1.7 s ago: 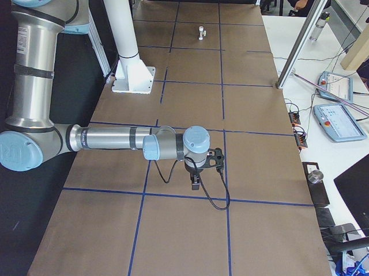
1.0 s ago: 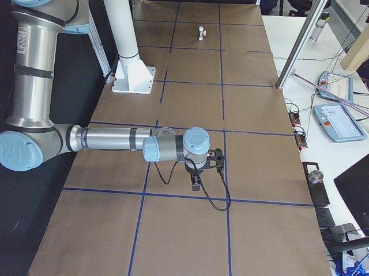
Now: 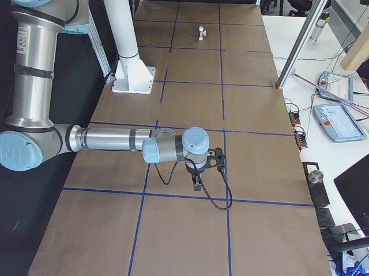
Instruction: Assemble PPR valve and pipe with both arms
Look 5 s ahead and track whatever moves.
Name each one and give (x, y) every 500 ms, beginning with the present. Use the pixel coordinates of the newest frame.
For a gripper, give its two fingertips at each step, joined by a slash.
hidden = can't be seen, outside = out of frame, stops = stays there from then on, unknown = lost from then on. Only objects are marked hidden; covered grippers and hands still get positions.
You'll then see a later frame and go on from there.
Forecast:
white PPR valve: (202, 33) (202, 33) (202, 33) (202, 33) (202, 33) (202, 33) (204, 33) (205, 33) (202, 46) (199, 60) (198, 69)
robot's left gripper: outside/(198, 3) (201, 4)/(199, 9) (200, 19)/(199, 23) (199, 26)/(198, 31) (199, 28)/(198, 33) (199, 30)/(199, 34) (199, 31)/(199, 33) (201, 31)/(201, 33) (203, 38)/(202, 40) (196, 54)/(196, 56) (196, 69)/(196, 72)

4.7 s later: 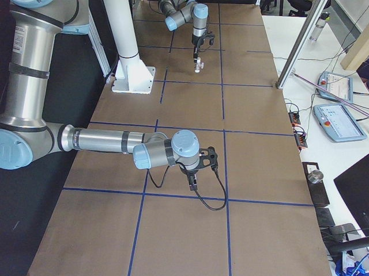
white PPR valve: (198, 65) (198, 72) (198, 77) stops
robot's left gripper: (196, 61)/(195, 63) (196, 71)/(196, 75) (195, 74)/(194, 77) (195, 75)/(194, 78) (195, 74)/(194, 78) (195, 70)/(193, 78) (195, 61)/(193, 68) (195, 52)/(194, 58) stops
robot's right gripper: (190, 166)/(194, 185) (190, 163)/(194, 182) (190, 163)/(194, 182) (190, 163)/(194, 182) (191, 163)/(194, 182) (191, 163)/(194, 182) (192, 155)/(194, 173) (196, 143)/(197, 159) (193, 147)/(195, 161) (192, 150)/(193, 162) (193, 152)/(194, 158)

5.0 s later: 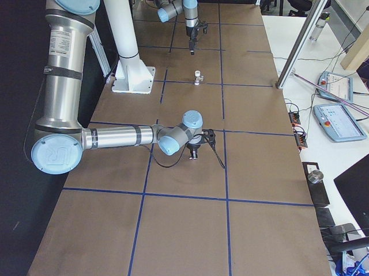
small metal pipe fitting: (192, 157) hidden hidden hidden (204, 62) (201, 65) (197, 68) stops
robot's left gripper: (194, 50)/(193, 57) (194, 50)/(192, 56) (192, 45)/(190, 51) stops
robot's right gripper: (193, 152)/(194, 158) (195, 142)/(196, 147) (204, 97)/(204, 101) (204, 61)/(203, 65) (204, 59)/(202, 62) (199, 65)/(198, 67) (199, 65)/(197, 68) (199, 66)/(197, 69) (198, 67)/(197, 69) stops

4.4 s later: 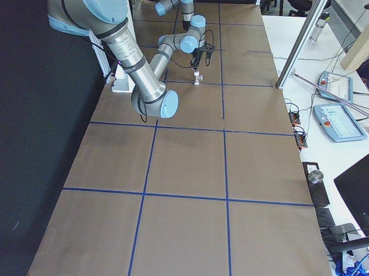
robot's left gripper: (191, 43)/(189, 50) (191, 43)/(189, 50) (191, 43)/(189, 50) (191, 43)/(189, 49) (190, 39)/(188, 46) (194, 30)/(191, 36) (200, 14)/(196, 19) (204, 1)/(199, 5) outside/(197, 1) stops
robot's right gripper: (197, 67)/(195, 69) (197, 66)/(194, 70) (197, 67)/(194, 71) (199, 62)/(194, 70) (201, 63)/(195, 74) (202, 90)/(200, 102) (204, 130)/(206, 146) (197, 170)/(202, 191) (191, 180)/(195, 201) (195, 181)/(199, 201) (197, 174)/(202, 194)

